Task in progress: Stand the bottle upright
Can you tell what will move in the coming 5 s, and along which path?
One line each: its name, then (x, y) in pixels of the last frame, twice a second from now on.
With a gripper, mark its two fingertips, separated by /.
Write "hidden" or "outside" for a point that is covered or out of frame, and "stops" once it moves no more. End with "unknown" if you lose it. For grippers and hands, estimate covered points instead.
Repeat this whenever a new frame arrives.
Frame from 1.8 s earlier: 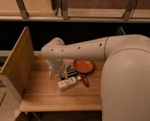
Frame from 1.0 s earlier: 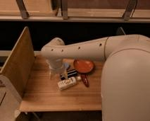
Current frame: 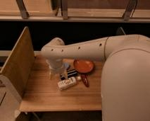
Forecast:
white labeled bottle: (68, 83) (68, 83) (68, 83) (68, 83) (68, 83) (68, 83) (68, 83) (68, 83) (68, 83) (68, 86) (69, 88)
robot's right gripper: (52, 81)/(67, 79) (55, 77)/(69, 76) (62, 70)/(75, 74) (62, 70)/(75, 74) (69, 70)/(81, 74) (76, 73)/(88, 78) (74, 73)/(85, 78) (69, 77)/(81, 81) (71, 78)/(83, 82) (71, 79)/(82, 84) (71, 81)/(81, 86)

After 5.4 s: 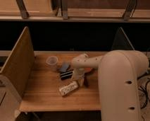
white labeled bottle: (70, 88) (71, 91) (72, 86) (71, 83) (71, 83) (71, 77) (71, 76) (73, 74) (73, 73) (71, 73) (70, 73)
robot's right gripper: (73, 83)/(80, 86) (77, 84)/(77, 84) (77, 77)/(78, 78) (74, 72)/(75, 72) (74, 72)/(75, 72) (71, 66)/(72, 66) (70, 64)/(71, 64) (71, 62)/(72, 62) (69, 62)/(70, 61) (68, 60)/(68, 59) (66, 61)/(67, 61)

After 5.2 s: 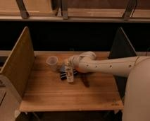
white labeled bottle: (69, 73) (70, 72) (71, 71) (70, 70) (70, 70) (66, 70) (67, 69) (71, 65) (70, 63) (66, 65) (66, 65)
black box with white stripes: (68, 75) (68, 75) (68, 75) (68, 75) (68, 75) (68, 75) (70, 76) (71, 77) stops
robot's right gripper: (65, 62)/(66, 61) (64, 62)/(65, 62) (65, 61)/(65, 61) (65, 58)/(66, 58) (65, 59)/(65, 59) (59, 60)/(59, 59) (57, 62)/(57, 61) (62, 54)/(62, 53) (62, 52)/(62, 51) (58, 54)/(58, 53) (56, 55)/(60, 51)

